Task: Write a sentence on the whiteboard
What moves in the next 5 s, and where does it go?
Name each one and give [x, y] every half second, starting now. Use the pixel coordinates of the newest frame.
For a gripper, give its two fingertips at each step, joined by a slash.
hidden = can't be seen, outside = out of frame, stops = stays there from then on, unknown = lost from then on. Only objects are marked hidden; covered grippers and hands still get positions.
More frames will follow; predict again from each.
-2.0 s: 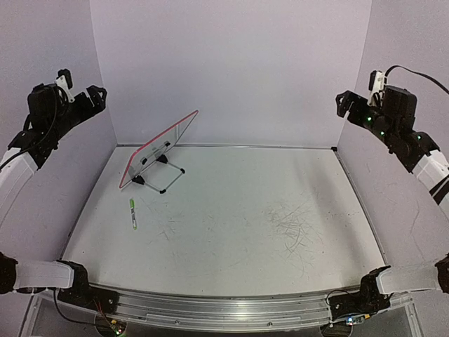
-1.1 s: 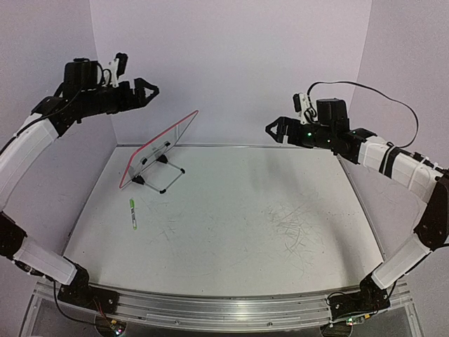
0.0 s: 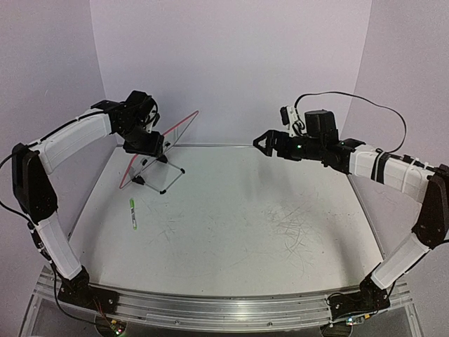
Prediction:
red-framed whiteboard with stand: [157, 151] [157, 150] [158, 151] [165, 153] [173, 154] [174, 154] [172, 153] [173, 152] [173, 152] [174, 152] [185, 155]
left gripper: [149, 155]/[161, 150] [151, 151]/[157, 148] [155, 150]/[160, 147] [166, 151]/[170, 148] [178, 152]/[182, 149] [184, 147]/[192, 144] [170, 138]/[183, 135] [126, 145]/[131, 142] [136, 166]/[141, 161] [145, 182]/[149, 177] [165, 194]/[168, 190]
right gripper: [255, 145]/[253, 141] [250, 144]/[249, 141] [247, 144]/[246, 141] [245, 146]/[244, 142] [240, 147]/[239, 144] [220, 151]/[220, 147] [188, 159]/[187, 155] [161, 166]/[160, 160] [158, 169]/[162, 157] [159, 173]/[165, 159] [183, 170]/[186, 159]

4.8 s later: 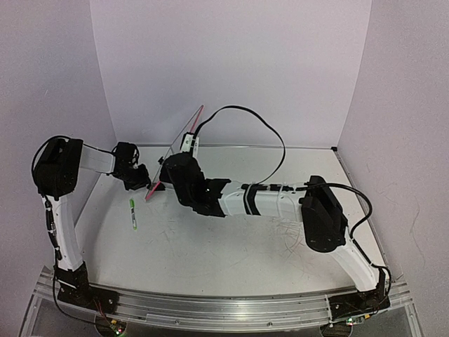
red-framed whiteboard with stand: [175, 152] [199, 158] [226, 166] [238, 171] [240, 172] [240, 172] [240, 172] [240, 172] [241, 172] [244, 173] [249, 175]
left gripper: [148, 187]/[151, 183] [191, 204]/[193, 201] [221, 219]/[223, 214] [211, 207]/[213, 203] [200, 198]/[202, 194] [207, 206]/[208, 201] [204, 202]/[206, 197] [202, 194]/[204, 190] [203, 192]/[205, 188] [208, 197]/[210, 193] [218, 208]/[220, 202]
right gripper: [161, 175]/[166, 161] [215, 162]/[216, 154] [263, 158]/[262, 155] [274, 168]/[274, 165] [275, 173]/[276, 169] [280, 167]/[281, 164] [283, 163]/[284, 160] [282, 164]/[283, 161] [283, 163]/[284, 159] [288, 163]/[289, 159] [296, 165]/[296, 160]

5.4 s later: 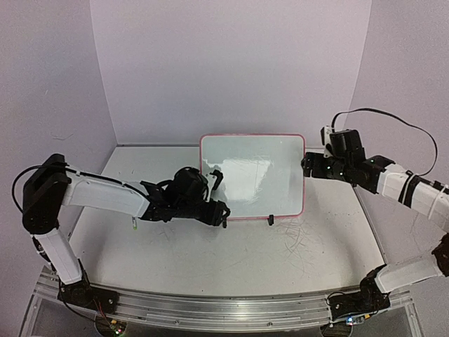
red-framed whiteboard with stand: [253, 176] [253, 176] [253, 176] [252, 177] [249, 184] [247, 190] stops
white marker pen: [133, 216] [133, 216] [133, 216] [133, 216] [133, 216] [133, 216] [133, 216] [134, 213] [147, 156] [189, 147] [223, 155]
green marker cap: hidden hidden hidden [132, 204] [132, 204] [132, 204] hidden hidden [148, 123] [188, 122] [218, 131]
left gripper: [226, 218]/[229, 211] [213, 192]/[214, 188] [196, 182]/[196, 178] [192, 179]/[191, 175] [180, 177]/[179, 172] [161, 186]/[161, 177] [127, 210]/[141, 206] [130, 207]/[138, 206] [146, 146]/[147, 143] [189, 134]/[188, 130] [218, 133]/[216, 129]
right gripper: [303, 167]/[302, 161] [275, 196]/[275, 190] [263, 222]/[266, 216] [266, 225]/[271, 221] [264, 236]/[269, 231] [261, 241]/[268, 237] [277, 218]/[272, 205] [277, 210]/[272, 196] [252, 187]/[245, 177] [223, 167]/[220, 161] [216, 163]/[217, 159]

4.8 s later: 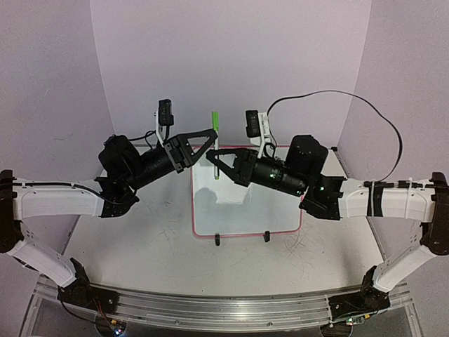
white marker pen: [216, 149] [233, 164] [236, 186] [237, 190] [233, 166] [232, 103] [236, 100] [239, 101] [240, 102] [250, 103] [295, 112]
green marker cap: [215, 122] [222, 144] [217, 172] [217, 174] [210, 155] [205, 105] [207, 103] [210, 106] [211, 107] [204, 111] [177, 126]
left gripper: [216, 135]/[214, 131] [221, 131]/[220, 126] [225, 176]/[226, 172] [225, 177]/[226, 173] [217, 157]/[217, 152] [211, 104]/[209, 99] [214, 102]/[212, 97] [217, 104]/[214, 99] [217, 105]/[215, 100] [211, 109]/[208, 104] [179, 135]/[177, 131]
right gripper: [208, 157]/[208, 152] [229, 173]/[230, 170] [232, 194]/[232, 190] [234, 198]/[235, 194] [235, 194]/[248, 173] [235, 128]/[238, 121] [228, 110]/[232, 105] [224, 105]/[228, 100] [224, 104]/[227, 100] [234, 106]/[237, 101] [281, 114]/[284, 110]

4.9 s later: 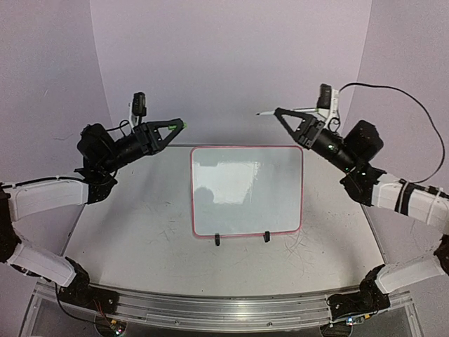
white marker pen: [289, 111] [318, 118] [340, 122] [344, 125] [343, 134] [337, 138] [293, 156] [255, 170] [249, 171] [250, 172] [251, 174]
green marker cap: [177, 126] hidden hidden hidden [154, 214] stops
left gripper: [183, 125]/[181, 121] [163, 176]/[163, 173] [152, 210]/[155, 208] [152, 218]/[160, 213] [154, 207]/[161, 202] [171, 175]/[172, 171] [197, 163]/[197, 159] [223, 176]/[223, 170] [236, 186]/[236, 181] [239, 189]/[240, 185] [240, 193]/[241, 188]
right gripper: [275, 113]/[278, 109] [305, 120]/[308, 116] [327, 124]/[330, 120] [331, 126]/[335, 123] [333, 130]/[336, 127] [324, 135]/[327, 132] [282, 152]/[283, 148] [244, 167]/[244, 162] [238, 168]/[238, 163] [239, 174]/[239, 168] [240, 184]/[241, 178]

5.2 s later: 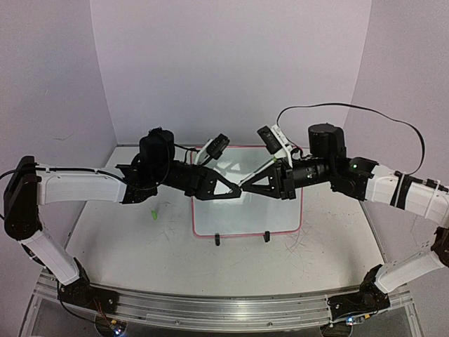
white marker pen: [251, 176] [250, 173] [248, 172] [269, 161] [278, 152] [281, 143] [268, 141] [260, 139] [254, 143] [249, 147] [249, 147]
left gripper: [239, 195]/[241, 190] [239, 194]/[240, 188] [238, 193]/[239, 187] [212, 173]/[213, 167] [201, 172]/[201, 167] [196, 177]/[195, 174] [201, 185]/[201, 181] [200, 184]/[200, 180] [201, 187]/[201, 182] [202, 188]/[201, 184] [203, 190]/[202, 186]
right gripper: [241, 188]/[243, 184] [239, 185]/[239, 179] [236, 182]/[236, 176] [257, 167]/[259, 162] [266, 156]/[268, 152] [269, 147]/[272, 143] [254, 147]/[256, 142] [246, 144]/[249, 140] [240, 150]/[242, 146] [234, 154]/[237, 150] [234, 154]/[236, 150]

